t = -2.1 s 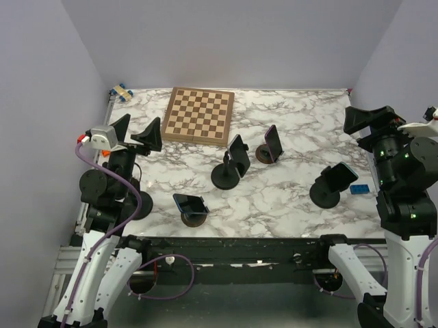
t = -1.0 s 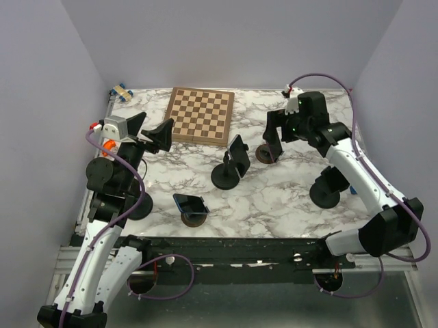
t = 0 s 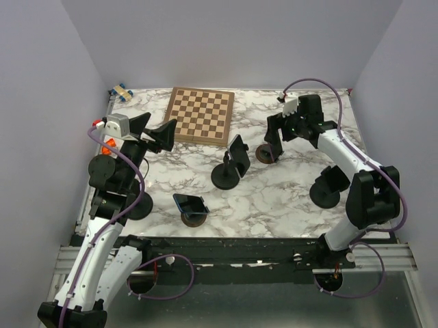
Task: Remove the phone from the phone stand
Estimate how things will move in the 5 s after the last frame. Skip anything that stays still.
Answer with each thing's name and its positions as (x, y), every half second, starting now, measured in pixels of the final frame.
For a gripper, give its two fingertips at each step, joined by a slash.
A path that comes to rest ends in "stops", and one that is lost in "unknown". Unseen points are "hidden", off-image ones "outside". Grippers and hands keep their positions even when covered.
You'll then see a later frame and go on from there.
purple-edged phone: (274, 143) (274, 143) (274, 143) (274, 142) (285, 131) (293, 125) (292, 125) (289, 126) (283, 126) (278, 125) (276, 125)
robot's left gripper: (151, 112)/(175, 118) (153, 112)/(177, 118) (155, 112)/(179, 118) (156, 112)/(179, 118) (157, 112)/(180, 118) stops
robot's right gripper: (264, 139)/(281, 131) (261, 141)/(276, 132) (261, 142)/(275, 134) (262, 140)/(275, 133) (275, 127)/(293, 123) (288, 106)/(306, 108) (287, 114)/(304, 115) (283, 114)/(298, 117) (284, 113)/(286, 113) (274, 112)/(284, 112) (264, 111)/(284, 110)

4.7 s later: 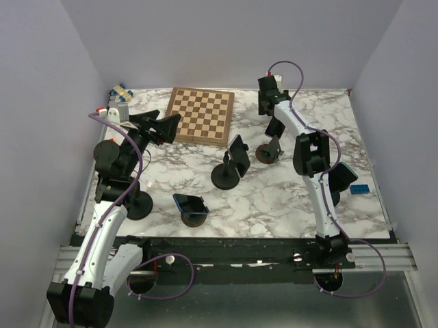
robot's right gripper: (267, 112)/(283, 112) (270, 105)/(291, 106) (279, 122)/(302, 125) (245, 167)/(255, 154) (205, 208)/(214, 189) (193, 214)/(198, 192) (193, 219)/(189, 196) (191, 218)/(186, 196) (191, 216)/(185, 195) (189, 217)/(183, 197) (188, 217)/(182, 199)

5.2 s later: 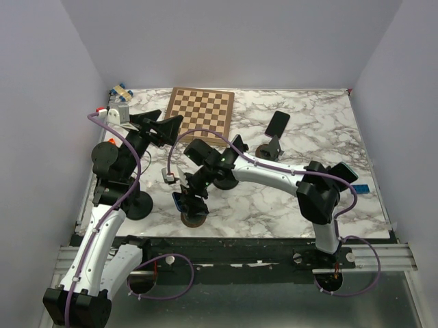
blue-edged phone: (189, 203) (184, 190) (185, 176) hidden (300, 93) (297, 115) (295, 123) (295, 133) (291, 129) (289, 125) (289, 124)
robot's left gripper: (160, 109)/(181, 114) (154, 108)/(175, 113) (143, 111)/(165, 112) (139, 113)/(162, 112) (143, 112)/(165, 112) (146, 112)/(167, 112) (146, 112)/(167, 112) (145, 112)/(166, 111) (145, 112)/(165, 110) (152, 108)/(170, 107) (178, 114)/(194, 117)
robot's right gripper: (187, 216)/(182, 198) (185, 206)/(182, 186) (185, 176)/(190, 154) (272, 54)/(295, 61) (296, 80)/(313, 89) (292, 104)/(308, 111) (290, 115)/(306, 122) (292, 124)/(307, 130) (288, 122)/(302, 128) (281, 119)/(299, 123) (277, 105)/(298, 109)

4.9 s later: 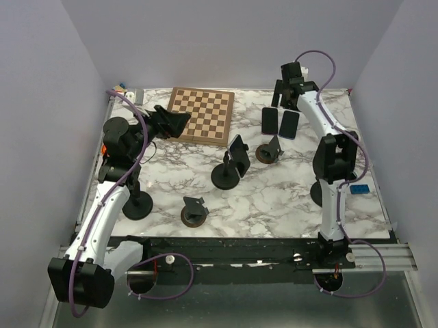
robot's left gripper: (173, 112)/(189, 114) (190, 117)/(206, 124) (193, 117)/(208, 125) (194, 117)/(208, 125) (194, 117)/(209, 126) (195, 118)/(209, 126) (196, 119)/(210, 128) (201, 120)/(214, 129) (222, 145)/(230, 150) (229, 158)/(241, 165) (232, 152)/(240, 157)
robot's right gripper: (278, 107)/(298, 110) (261, 128)/(281, 126) (233, 149)/(246, 134) (223, 150)/(238, 135) (223, 151)/(239, 136) (223, 153)/(235, 139) (222, 154)/(236, 139) (225, 146)/(239, 137) (233, 137)/(251, 136) stops

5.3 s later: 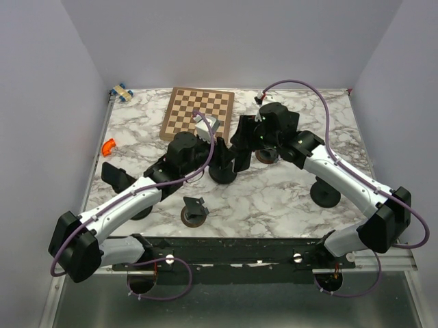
silver-edged phone: (242, 150) (242, 151) (242, 153) (241, 154) (241, 156) (240, 157) (244, 150) (265, 123) (293, 120) (304, 125) (306, 128)
black clamp phone stand: (225, 164) (225, 165) (225, 165) (223, 167) (223, 171) (221, 177) (219, 181) stops
robot's left gripper: (228, 149)/(237, 154) (233, 154)/(241, 158) (236, 153)/(239, 155) (233, 155)/(236, 158) (234, 158)/(237, 160) (232, 153)/(237, 158) (224, 144)/(232, 152) (187, 128)/(205, 137) stops
robot's right gripper: (232, 140)/(249, 139) (231, 141)/(248, 139) (231, 141)/(248, 139) (231, 145)/(247, 139) (232, 148)/(243, 141) (229, 144)/(240, 140) (227, 142)/(237, 137) (257, 101)/(276, 103) (298, 111)/(316, 114) (299, 110)/(316, 113) (305, 113)/(320, 117)

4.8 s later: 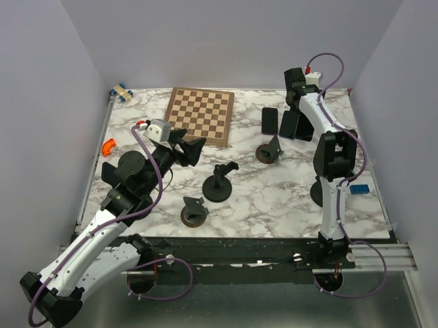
teal-edged phone: (339, 177) (338, 175) (335, 173) (333, 172) (333, 172) (333, 172) (333, 172) (333, 172) (333, 171) (331, 170) (299, 162)
black clamp phone stand: (327, 188) (327, 188) (327, 188) (327, 188) (327, 188) (327, 188) (327, 188) (327, 188) (327, 188) (326, 187) (306, 178)
robot's left gripper: (187, 129)/(205, 137) (187, 129)/(204, 137) (187, 129)/(204, 137) (187, 129)/(205, 137) (189, 130)/(207, 139) (192, 131)/(209, 140) (196, 133)/(212, 142) (197, 133)/(213, 143) (198, 134)/(214, 143) stops
robot's right gripper: (304, 112)/(320, 115) (307, 117)/(321, 120) (306, 121)/(320, 124) (306, 121)/(320, 124) (301, 118)/(319, 120) (276, 110)/(299, 114) (323, 124)/(346, 136) (327, 145)/(349, 160) (333, 157)/(351, 169) (337, 165)/(340, 166) (307, 161)/(307, 161)

